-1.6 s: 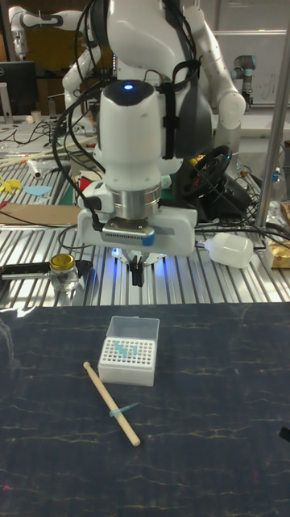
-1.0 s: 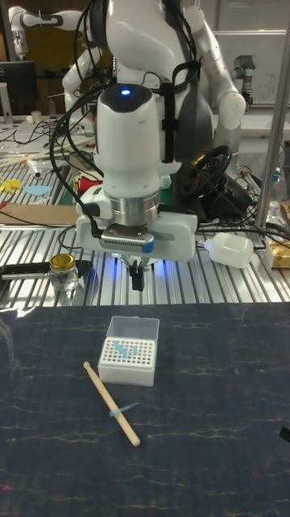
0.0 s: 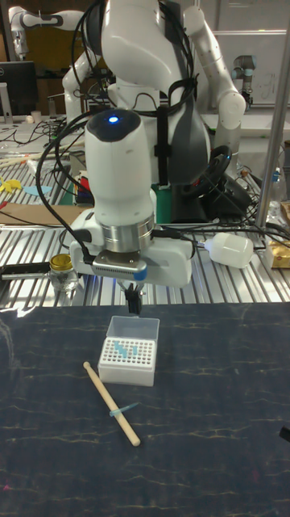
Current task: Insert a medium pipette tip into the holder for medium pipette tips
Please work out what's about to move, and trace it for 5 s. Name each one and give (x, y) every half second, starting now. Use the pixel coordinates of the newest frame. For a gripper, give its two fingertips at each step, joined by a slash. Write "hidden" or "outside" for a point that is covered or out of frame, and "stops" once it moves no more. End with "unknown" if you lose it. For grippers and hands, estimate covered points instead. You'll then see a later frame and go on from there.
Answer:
black two-finger robot gripper: (132, 312)/(137, 313) (132, 312)/(137, 313) (133, 312)/(138, 313) (132, 313)/(137, 315) (131, 315)/(137, 317) (131, 317)/(136, 319) (127, 328)/(133, 329) (124, 340)/(129, 343) (121, 353)/(126, 355) (119, 363)/(124, 365) (115, 371)/(119, 374)

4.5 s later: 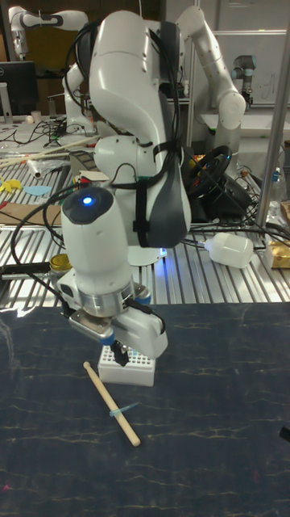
black two-finger robot gripper: (119, 363)/(124, 365) (115, 371)/(119, 374) (111, 379)/(115, 383) (110, 385)/(113, 388) (109, 390)/(112, 393) (110, 395)/(112, 399) (111, 401)/(113, 406) (111, 404)/(113, 409) (112, 408)/(114, 412) (112, 411)/(115, 415) (112, 411)/(114, 416)

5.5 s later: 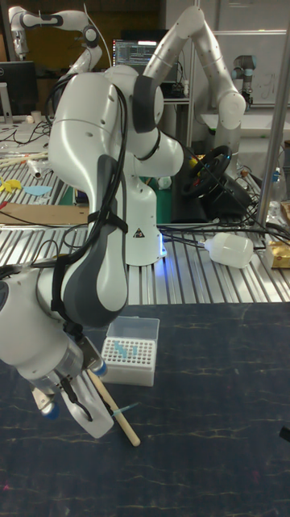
black two-finger robot gripper: (111, 412)/(112, 417) (107, 405)/(114, 423) (105, 400)/(116, 427) (104, 399)/(117, 430) (103, 397)/(119, 432) (103, 396)/(121, 433) (106, 395)/(125, 432) (107, 395)/(127, 431) (107, 395)/(127, 431) (107, 395)/(127, 431) (108, 397)/(125, 428)

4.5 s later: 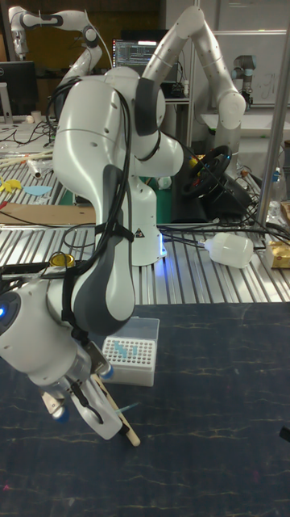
black two-finger robot gripper: (107, 395)/(127, 431) (108, 397)/(125, 428) (110, 399)/(124, 425) (111, 402)/(123, 422) (113, 404)/(121, 420) (114, 407)/(120, 417) (114, 407)/(118, 413) (111, 399)/(115, 405) (108, 391)/(112, 396) (105, 385)/(109, 389) (101, 380)/(107, 383)

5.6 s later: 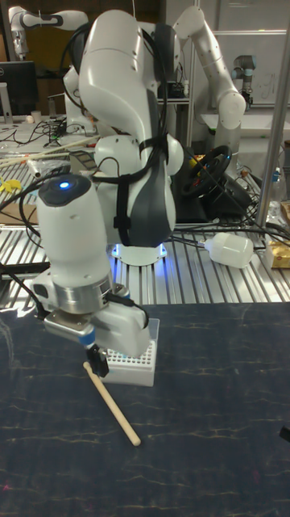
light blue pipette tip: (107, 372) (107, 368) (106, 364) (106, 364) (109, 358) (113, 351) (116, 345) (125, 340) (135, 334) (138, 337) (140, 339)
black two-finger robot gripper: (97, 373)/(104, 376) (98, 369)/(105, 372) (99, 364)/(107, 367) (99, 364)/(107, 367) (102, 357)/(110, 360) (105, 349)/(113, 352) (108, 343)/(116, 346) (117, 338)/(125, 340) (126, 333)/(134, 335) (130, 334)/(138, 336) (132, 335)/(140, 337)

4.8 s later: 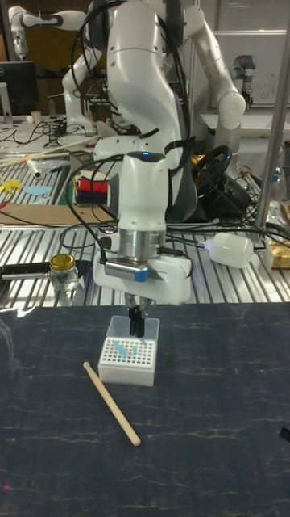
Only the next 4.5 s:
light blue pipette tip: (140, 338) (140, 339) (140, 342) (140, 345) (142, 348) (143, 350) stops
black two-finger robot gripper: (132, 335)/(140, 337) (132, 336)/(140, 338) (132, 338)/(141, 340) (133, 341)/(141, 343) (134, 343)/(142, 346) (135, 344)/(143, 347) (135, 345)/(143, 347) stops

